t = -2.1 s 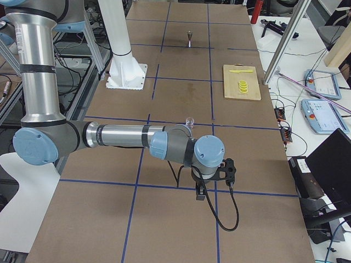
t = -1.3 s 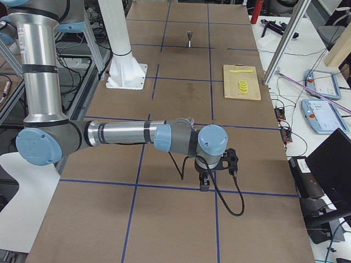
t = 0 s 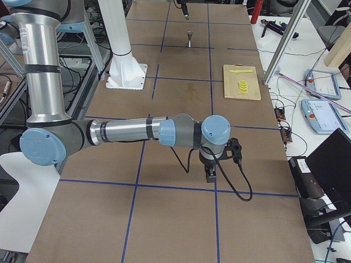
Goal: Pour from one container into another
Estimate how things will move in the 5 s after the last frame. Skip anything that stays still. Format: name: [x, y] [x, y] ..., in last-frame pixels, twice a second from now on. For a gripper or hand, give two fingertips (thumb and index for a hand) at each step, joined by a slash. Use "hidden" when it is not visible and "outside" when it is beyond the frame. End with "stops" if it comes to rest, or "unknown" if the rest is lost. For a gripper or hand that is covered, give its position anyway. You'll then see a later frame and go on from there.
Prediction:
robot's left gripper: [189, 17]/[188, 21] [183, 26]/[183, 31] [178, 31]/[180, 37] [183, 33]/[186, 38] [186, 35]/[189, 41] [188, 36]/[190, 42] [189, 39]/[191, 44] [191, 37]/[193, 42] [192, 39]/[194, 43] stops
robot's right gripper: [205, 158]/[208, 178] [206, 152]/[208, 172] [207, 148]/[209, 169] [207, 148]/[209, 168] [208, 143]/[210, 163] [209, 136]/[209, 155] [209, 135]/[209, 154] [209, 135]/[209, 154] [209, 135]/[210, 154] [209, 133]/[210, 152] [210, 130]/[210, 149]

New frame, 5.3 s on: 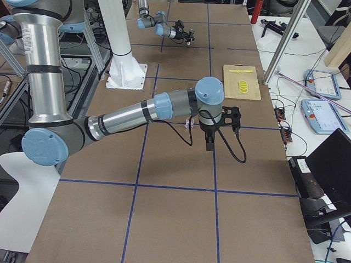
steel jigger: [190, 37] [192, 34] [194, 32] stops
white chair: [25, 201] [25, 201] [25, 201] [25, 201] [25, 201] [25, 200] [25, 200] [26, 196] [29, 189] stops
human hand: outside outside outside outside outside outside outside [45, 196]/[50, 198] [50, 182]/[57, 183] stops
robot's left gripper: [194, 39]/[195, 40] [197, 34]/[198, 35] [199, 35]/[199, 36] [199, 36]/[199, 37] stops
robot's right gripper: [210, 128]/[210, 148] [209, 120]/[209, 138] [200, 109]/[201, 125] [190, 109]/[192, 125] [187, 109]/[188, 123] [183, 110]/[184, 123] [182, 114]/[182, 126] [184, 115]/[184, 127] [185, 117]/[186, 128] [186, 118]/[187, 129] [189, 118]/[190, 129]

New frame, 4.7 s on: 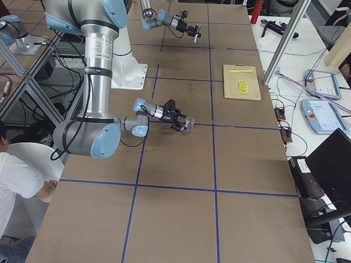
steel jigger: [197, 33] [197, 33] [197, 33] [197, 34] [197, 34] [197, 34] [198, 34] [198, 35] [198, 43] [197, 49] [194, 55]
small clear glass cup: [189, 123] [189, 123] [189, 123] [189, 123] [189, 123] [189, 123] [190, 123] [194, 120] [198, 110] [201, 99] [202, 86]
robot's left gripper: [201, 36]/[201, 37] [201, 37]/[201, 38] [201, 37]/[201, 38] [202, 37]/[201, 38] [202, 37]/[202, 38] [202, 37]/[202, 38] [202, 37]/[202, 38] [203, 38]/[203, 39] [204, 45]/[204, 47] [201, 54]/[201, 56] [196, 61]/[195, 62]
robot's right gripper: [186, 118]/[187, 129] [191, 118]/[192, 129] [192, 118]/[193, 129] [192, 119]/[193, 129] [193, 120]/[193, 129] [193, 121]/[193, 129] [194, 122]/[195, 127] [198, 119]/[200, 125] [201, 108]/[204, 114] [205, 96]/[209, 101] [206, 81]/[210, 84]

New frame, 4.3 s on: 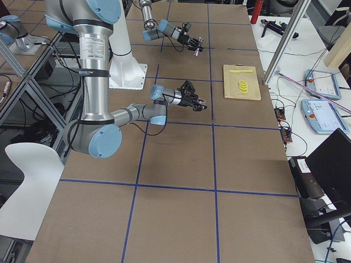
steel jigger: [199, 47] [196, 53] [193, 59] [191, 62] stops
small clear glass cup: [201, 105] [201, 92] [202, 79] [202, 71] [201, 67] [200, 63] [199, 61] [198, 61] stops
robot's left gripper: [203, 51]/[202, 52] [198, 58]/[197, 59] [194, 63]/[192, 65] [193, 69]/[191, 70] [193, 73]/[191, 74] stops
robot's right gripper: [204, 102]/[207, 107] [206, 88]/[210, 92] [205, 75]/[209, 78] [203, 69]/[207, 72] [202, 67]/[206, 68] [202, 63]/[207, 63] [200, 61]/[205, 61] [199, 62]/[204, 61] [198, 62]/[203, 60] [198, 60]/[202, 58] [199, 61]/[203, 57]

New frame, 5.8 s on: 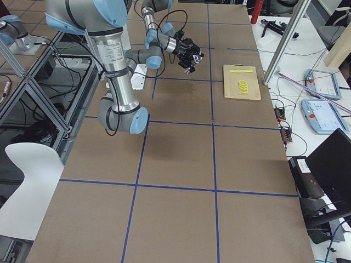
robot's right gripper: [200, 61]/[204, 57] [200, 59]/[204, 55] [201, 59]/[205, 55] [202, 60]/[206, 55] [202, 59]/[206, 55] [203, 59]/[206, 55] [202, 58]/[206, 54] [202, 57]/[206, 53] [202, 55]/[206, 52] [203, 54]/[206, 51] [205, 53]/[208, 51]

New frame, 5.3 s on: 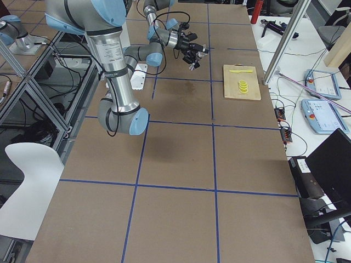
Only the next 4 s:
steel jigger: [195, 60] [199, 54] [203, 47] [204, 37] [202, 31] [200, 25] [198, 26] [196, 27] [195, 29]
small clear glass cup: [202, 54] [203, 59] [203, 65] [202, 72] [202, 79] [204, 86] [201, 93] [197, 101] [194, 108]
robot's left gripper: [199, 67]/[198, 68] [203, 62]/[202, 63] [207, 51]/[206, 52] [209, 41]/[208, 42] [207, 29]/[207, 30] [204, 27]/[204, 28] [202, 29]/[202, 30] [199, 30]/[200, 31] [199, 30]/[199, 31]
robot's right gripper: [206, 53]/[209, 53] [208, 57]/[210, 59] [209, 62]/[209, 67] [207, 72]/[207, 77] [206, 82]/[205, 88] [210, 88]/[207, 95] [208, 100]/[204, 107] [206, 102]/[202, 109] [201, 109]/[198, 116]

